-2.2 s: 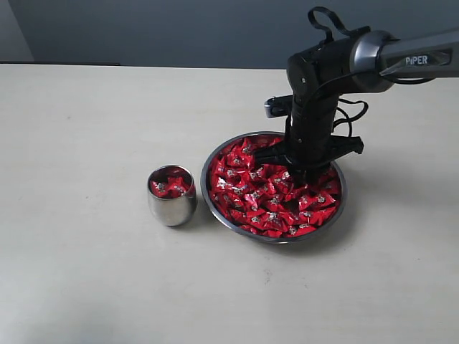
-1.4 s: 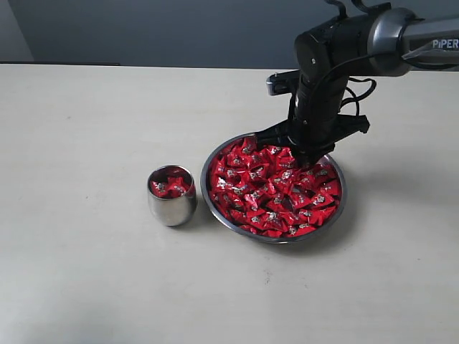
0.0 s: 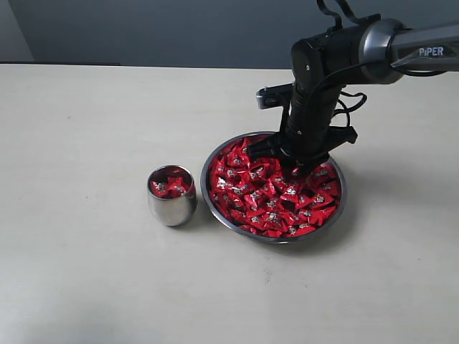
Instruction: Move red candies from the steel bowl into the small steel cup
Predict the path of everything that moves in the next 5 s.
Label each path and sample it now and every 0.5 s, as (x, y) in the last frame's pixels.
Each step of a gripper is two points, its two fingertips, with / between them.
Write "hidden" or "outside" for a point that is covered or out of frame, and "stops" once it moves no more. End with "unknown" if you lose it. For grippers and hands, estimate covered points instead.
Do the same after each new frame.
robot's right gripper: (281, 180)/(299, 176) (281, 174)/(299, 170) (287, 188)/(306, 184) (284, 199)/(304, 196) (292, 195)/(312, 191) (292, 192)/(309, 182) (275, 197)/(293, 190) (290, 188)/(308, 179) (298, 184)/(314, 174) (276, 178)/(296, 177) (279, 169)/(299, 166)

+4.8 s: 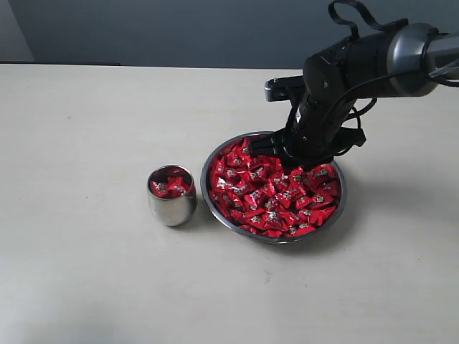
red wrapped candy: (297, 176) (297, 175) (299, 176) (299, 179) (298, 179) (289, 167) (243, 128) (178, 155) (174, 169) (177, 180) (177, 182)
robot's right gripper: (281, 172)/(301, 170) (280, 175)/(299, 172) (288, 177)/(306, 174) (283, 185)/(302, 183) (285, 184)/(298, 183) (291, 165)/(297, 164) (244, 129)/(250, 129) (146, 149)/(152, 147) (150, 164)/(156, 161) (156, 180)/(161, 178) (148, 187)/(166, 177)

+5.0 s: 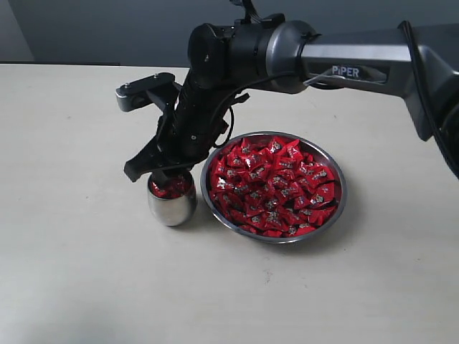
robot's right gripper: (148, 187)/(166, 177) (147, 185)/(165, 175) (134, 146)/(154, 137) (223, 89)/(243, 85) (301, 109)/(322, 106) (286, 129)/(305, 126) (234, 133)/(251, 128) (236, 158)/(250, 152) (238, 157)/(251, 151) (237, 158)/(250, 152) (239, 169)/(251, 163)

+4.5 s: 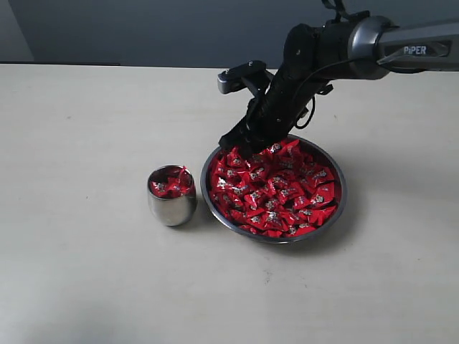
red wrapped candy: hidden hidden hidden hidden hidden hidden (195, 135) (185, 150) (175, 164) (167, 177) (166, 178)
robot's right gripper: (237, 158)/(250, 152) (239, 169)/(251, 163) (236, 170)/(253, 162) (240, 166)/(249, 162) (242, 153)/(251, 149) (247, 130)/(257, 126) (176, 134)/(188, 128) (135, 179)/(147, 171) (148, 180)/(158, 172) (146, 183)/(160, 172) (144, 185)/(161, 172)

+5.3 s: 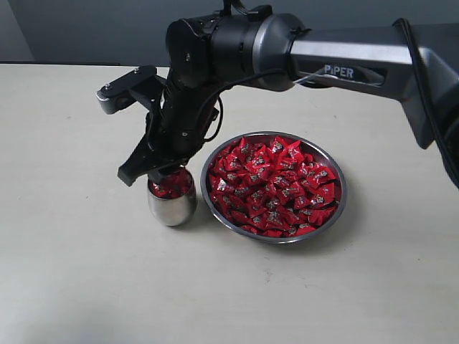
robot's right gripper: (143, 184)/(162, 170) (134, 179)/(162, 159) (141, 123)/(152, 117) (186, 72)/(191, 70) (285, 68)/(285, 68) (328, 67)/(328, 67) (344, 58)/(344, 58) outside outside outside outside

